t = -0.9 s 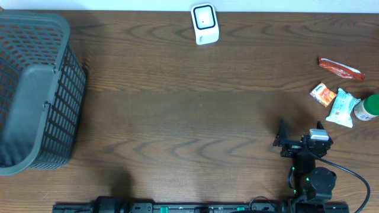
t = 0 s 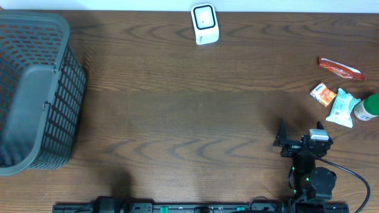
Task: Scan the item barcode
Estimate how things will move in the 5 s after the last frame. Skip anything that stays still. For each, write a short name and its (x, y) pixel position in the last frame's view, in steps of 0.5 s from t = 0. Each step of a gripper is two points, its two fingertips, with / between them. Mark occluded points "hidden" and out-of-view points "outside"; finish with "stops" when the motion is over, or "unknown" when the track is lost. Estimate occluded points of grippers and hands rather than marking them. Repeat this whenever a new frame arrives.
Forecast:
robot's left gripper: outside outside outside/(3, 171) (13, 151)/(62, 134) (55, 134)/(93, 122) (74, 131)/(106, 119) (84, 129)/(114, 119) stops

